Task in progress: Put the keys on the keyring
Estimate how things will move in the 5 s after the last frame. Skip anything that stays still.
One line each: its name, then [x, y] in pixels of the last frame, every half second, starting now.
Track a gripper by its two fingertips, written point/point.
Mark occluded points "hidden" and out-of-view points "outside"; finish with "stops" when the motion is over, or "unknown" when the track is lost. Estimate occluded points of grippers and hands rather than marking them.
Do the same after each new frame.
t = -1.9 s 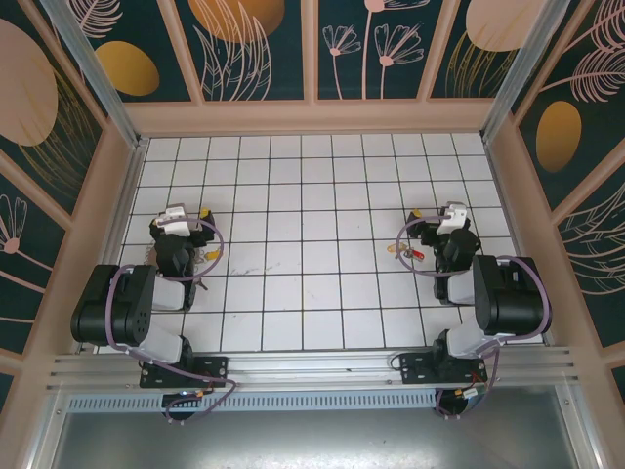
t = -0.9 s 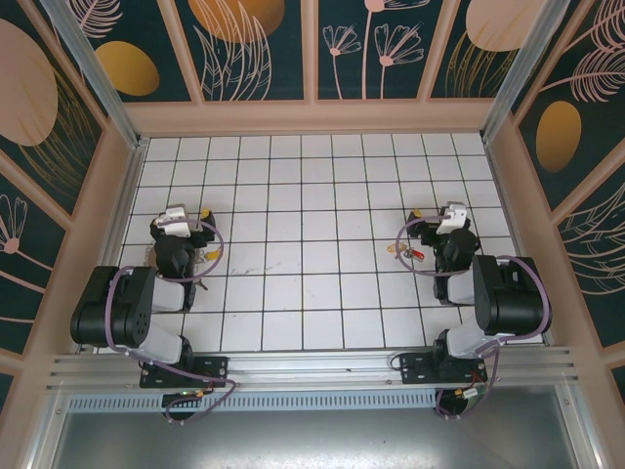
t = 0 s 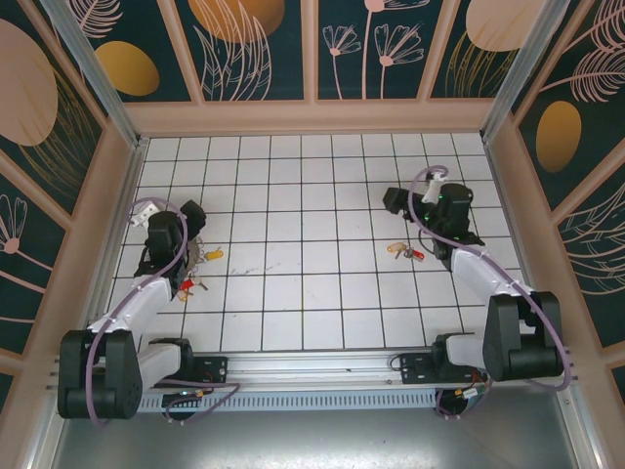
metal keyring disc with tagged keys: [176, 255] [176, 255] [176, 255] [218, 249] [261, 243] [280, 240] [280, 240] [280, 240] [282, 241] [282, 241] [296, 230]
robot's left gripper: [165, 229]/[189, 207] [181, 242]/[202, 219] [188, 245]/[207, 223] [227, 242]/[244, 227] [288, 239]/[305, 230] [276, 217]/[298, 208] [245, 234]/[266, 221] [250, 238]/[269, 226] [255, 236]/[272, 225] [254, 235]/[272, 224] [245, 233]/[266, 218]
robot's right gripper: [388, 191]/[412, 197] [364, 200]/[388, 204] [361, 204]/[385, 208] [357, 211]/[377, 215] [358, 214]/[376, 218] [349, 216]/[364, 220] [311, 223]/[323, 224] [299, 228]/[311, 230] [297, 229]/[307, 230] [301, 231]/[305, 231] [317, 221]/[318, 222]

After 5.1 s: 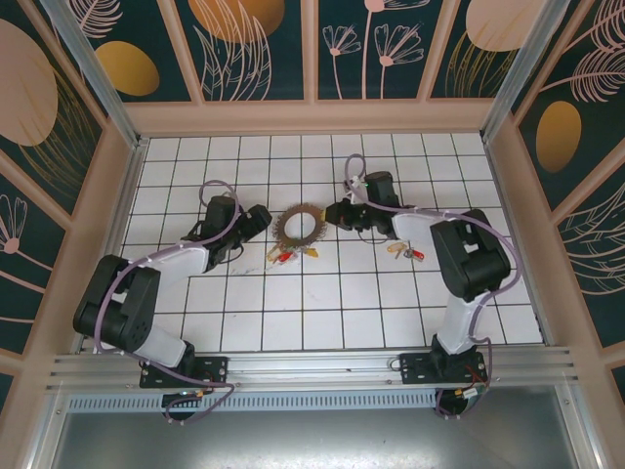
metal keyring disc with tagged keys: [300, 227] [309, 200] [310, 199] [309, 197] [310, 196] [313, 189] stops
robot's left gripper: [245, 229]/[265, 215] [266, 203]/[280, 191] [277, 194]/[286, 185] [282, 190]/[286, 185] [284, 184]/[285, 184] [287, 174]/[287, 174] [283, 168]/[283, 168] stops
robot's right gripper: [322, 217]/[323, 217] [336, 193]/[337, 193] [336, 191]/[337, 191] [335, 189]/[336, 189] [337, 187]/[339, 188] [346, 180]/[351, 179] [380, 183]/[393, 180] [349, 225]/[358, 215] [334, 230]/[339, 225] [332, 228]/[337, 223] [329, 226]/[334, 222]

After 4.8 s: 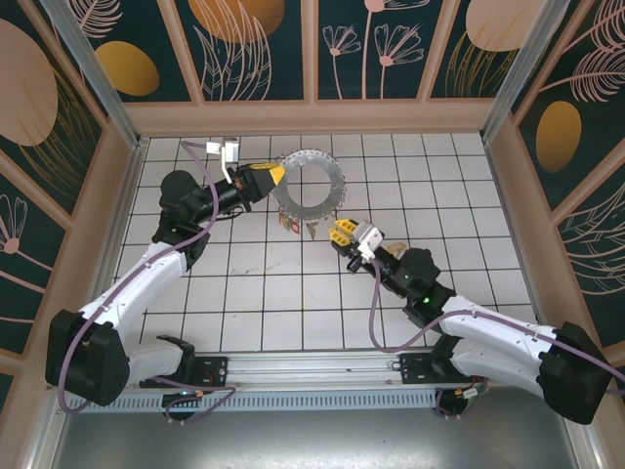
robot's left gripper: [281, 168]/[282, 168] [282, 168]/[282, 168] [282, 168]/[282, 169] [285, 169]/[285, 169] [285, 168]/[286, 169] [286, 169]/[286, 169] [293, 164]/[293, 165] [299, 170]/[300, 170] stops
robot's right gripper: [330, 227]/[334, 222] [334, 221]/[339, 217] [334, 220]/[338, 216] [333, 219]/[336, 215] [331, 219]/[335, 215] [332, 217]/[336, 212] [337, 228]/[344, 222] [347, 236]/[354, 230] [347, 237]/[353, 231] [339, 236]/[343, 232] [336, 234]/[340, 229]

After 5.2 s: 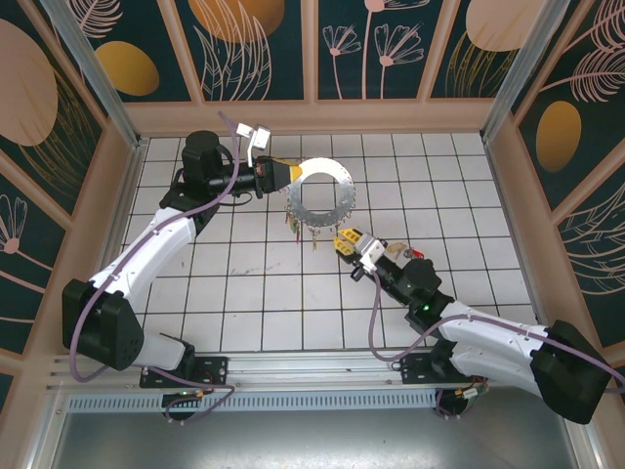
robot's left gripper: [300, 169]/[300, 170] [299, 168]/[300, 168] [299, 167]/[299, 167] [298, 165]/[299, 166] [297, 164]/[298, 164] [297, 164]/[297, 164] [297, 162]/[297, 162] [297, 162]/[297, 162] [297, 163]/[297, 163] [296, 163]/[297, 164] [288, 176]/[288, 176]
robot's right gripper: [335, 236]/[339, 231] [332, 239]/[336, 234] [331, 235]/[336, 229] [325, 240]/[329, 234] [320, 231]/[325, 226] [320, 229]/[326, 223] [322, 225]/[328, 219] [324, 223]/[329, 218] [324, 221]/[328, 217] [326, 219]/[326, 219] [330, 218]/[330, 218]

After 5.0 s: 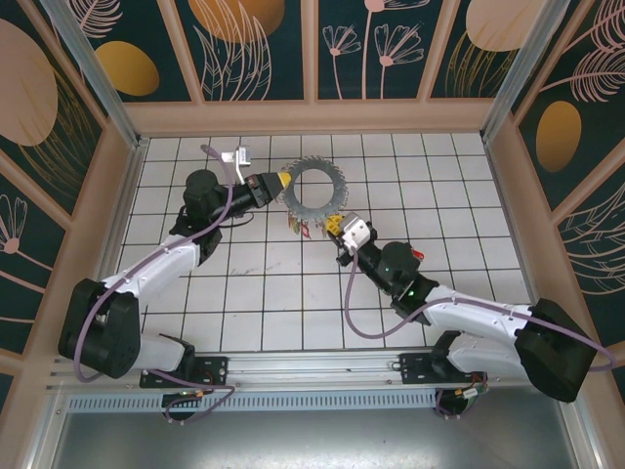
metal keyring disc with tagged keys: [314, 191] [311, 205] [313, 228] [324, 245] [337, 253] [329, 250] [320, 249] [321, 251] [323, 252] [328, 254] [329, 255]
robot's left gripper: [288, 176]/[288, 176] [286, 208]/[288, 204] [283, 233]/[289, 223] [273, 217]/[283, 215] [304, 226]/[308, 236] [316, 230]/[317, 240] [320, 234]/[320, 245] [321, 236]/[322, 244] [322, 241]/[323, 243] stops
robot's right gripper: [330, 218]/[330, 218] [333, 211]/[333, 211] [330, 220]/[330, 220] [330, 230]/[330, 230] [330, 238]/[330, 238] [328, 240]/[328, 240] [327, 241]/[327, 241] [326, 242]/[326, 241] [325, 242]/[325, 242] [331, 247]/[333, 242] [330, 243]/[332, 237]

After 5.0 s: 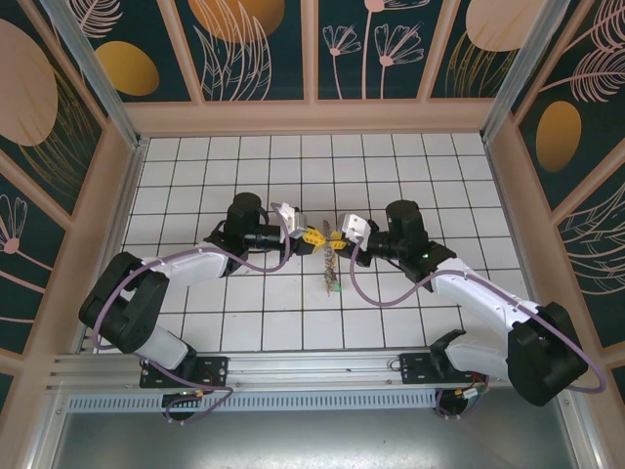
metal keyring disc with tagged keys: [329, 255] [322, 254] [325, 254] [327, 255] [329, 255] [325, 252] [325, 251] [323, 242] stops
robot's right gripper: [330, 243]/[332, 237] [330, 243]/[332, 235] [330, 244]/[332, 234] [329, 243]/[330, 239] [328, 242]/[329, 241] [328, 241]/[328, 241] [331, 240]/[333, 233] [386, 196]/[395, 194] [406, 234]/[414, 236] [403, 237]/[411, 239] [401, 242]/[406, 243]

